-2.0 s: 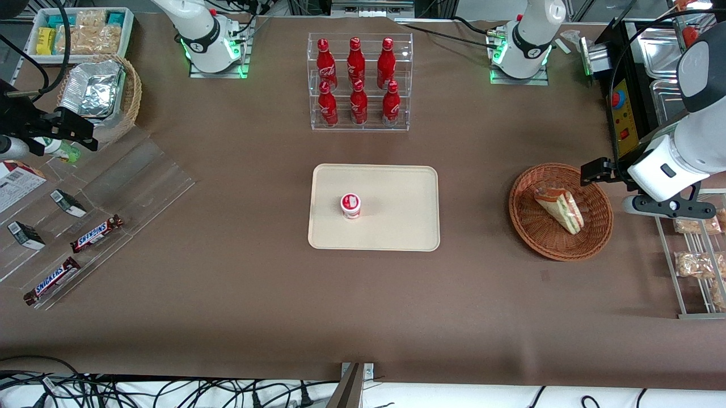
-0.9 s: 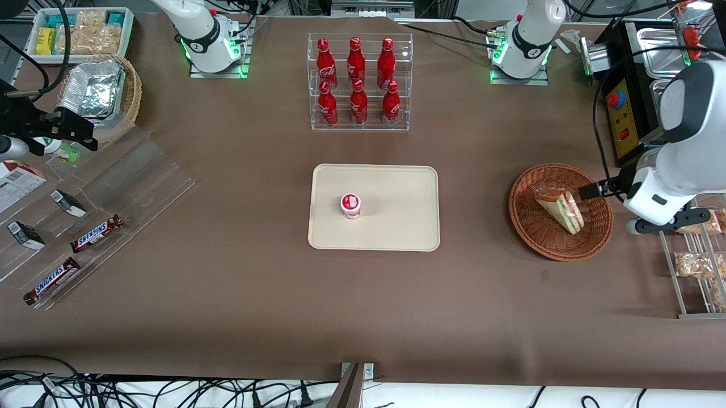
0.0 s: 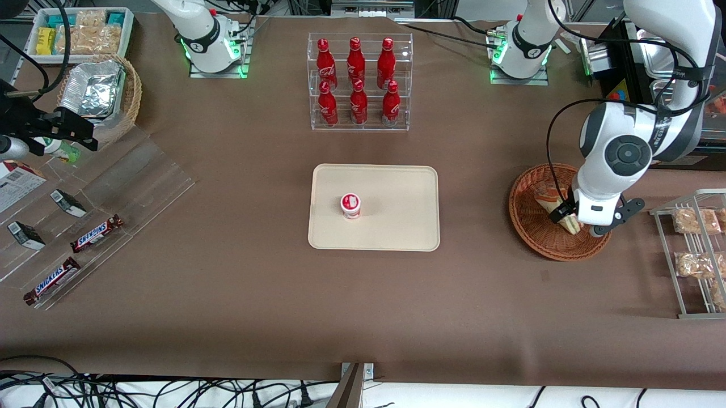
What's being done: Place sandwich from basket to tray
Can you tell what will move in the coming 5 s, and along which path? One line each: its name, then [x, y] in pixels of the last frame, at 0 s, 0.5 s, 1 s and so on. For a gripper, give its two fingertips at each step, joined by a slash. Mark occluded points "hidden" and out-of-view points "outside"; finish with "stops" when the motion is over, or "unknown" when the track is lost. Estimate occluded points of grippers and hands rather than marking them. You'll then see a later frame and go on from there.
wrapped triangular sandwich: [560, 210] [560, 210] [560, 210] [560, 210] [561, 210] [560, 209] [552, 205] [508, 193] [461, 194] [419, 200] [406, 210]
gripper: [558, 218]/[585, 198] [556, 214]/[580, 194] [554, 212]/[577, 191] [551, 211]/[574, 190] [555, 205]/[566, 196] [559, 202]/[570, 193] [549, 194]/[563, 185] [502, 177]/[519, 170] [449, 174]/[466, 171] [403, 178]/[419, 176] [396, 192]/[411, 191]

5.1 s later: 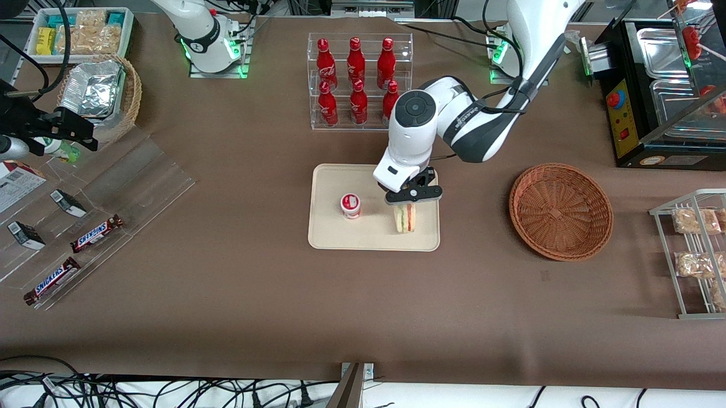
gripper: [396, 194]/[411, 192] [393, 192]/[407, 190] [394, 192]/[408, 191] [393, 190]/[406, 188] [393, 191]/[407, 189] [391, 191]/[409, 189] [383, 191]/[413, 186] [376, 192]/[408, 183] [400, 205]/[434, 189] [458, 215]/[496, 202] [530, 214]/[573, 207]

